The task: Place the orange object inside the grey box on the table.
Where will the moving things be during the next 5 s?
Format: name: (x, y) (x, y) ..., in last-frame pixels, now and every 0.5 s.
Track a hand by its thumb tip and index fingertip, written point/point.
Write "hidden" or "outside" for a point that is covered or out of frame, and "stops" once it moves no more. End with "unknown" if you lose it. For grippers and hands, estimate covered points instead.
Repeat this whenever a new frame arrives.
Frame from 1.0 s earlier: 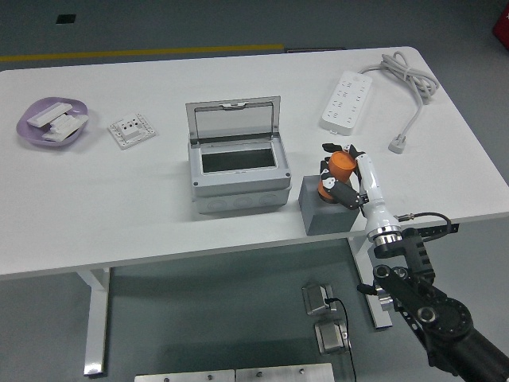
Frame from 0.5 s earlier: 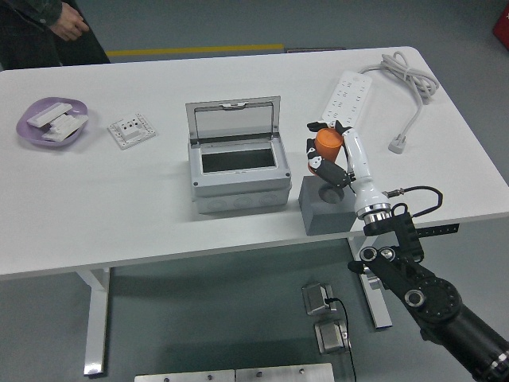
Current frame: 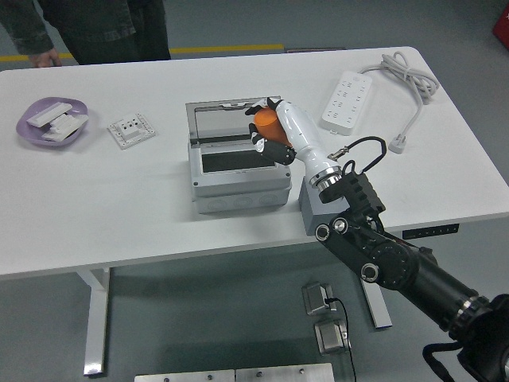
orange cylinder: (270, 131) (254, 141) (249, 143) (248, 143) (242, 157) (236, 161) stops
transparent hinged lid of the grey box: (234, 119) (234, 119) (234, 119) (234, 119) (234, 119) (234, 119) (234, 119) (234, 119) (234, 123) (234, 131) (235, 138)
white and black five-fingered robot hand: (254, 138)/(246, 112) (244, 154)/(233, 134) (239, 156)/(227, 137) (238, 158)/(225, 137) (230, 163)/(220, 123) (200, 165)/(190, 114) (211, 131)/(209, 76) (241, 123)/(239, 72) (242, 142)/(235, 92) (243, 160)/(226, 110) (231, 176)/(220, 126)
human hand on the left: (60, 65)/(52, 69) (95, 62)/(86, 65) (137, 38)/(135, 43) (150, 38)/(147, 44) (149, 42)/(145, 48) (149, 42)/(147, 48) (149, 40)/(147, 47) (150, 39)/(147, 46) (152, 37)/(149, 44) (154, 35)/(152, 41) (155, 22)/(155, 29)
human hand on the right: outside (209, 63)/(214, 76) (222, 96)/(226, 110) (226, 105)/(231, 124) (225, 101)/(231, 128) (227, 102)/(232, 129) (227, 103)/(231, 130) (226, 102)/(231, 131) (226, 102)/(231, 129) (226, 103)/(230, 125) (225, 102)/(228, 122)

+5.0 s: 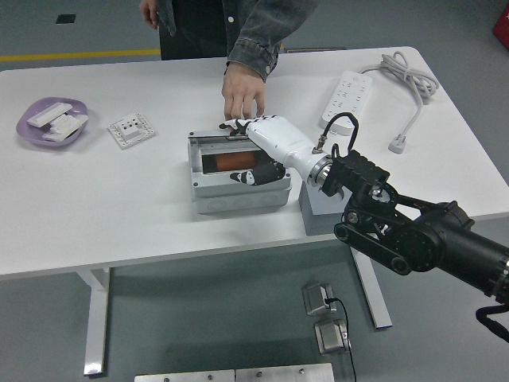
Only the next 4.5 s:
transparent hinged lid of the grey box: (235, 138) (237, 154) stops
white and black five-fingered robot hand: (231, 176)/(220, 126) (239, 185)/(231, 135) (273, 159)/(275, 106) (352, 138)/(378, 94) (370, 136)/(393, 103) (381, 129)/(396, 107) (414, 117)/(402, 101) (432, 109)/(410, 95) (443, 106)/(417, 95) (449, 104)/(420, 95)
human hand on the left: (155, 22)/(155, 29) (76, 25)/(78, 33) outside outside outside outside outside outside outside outside
human hand on the right: (225, 102)/(228, 122) (179, 89)/(190, 107) outside outside outside outside outside outside outside outside

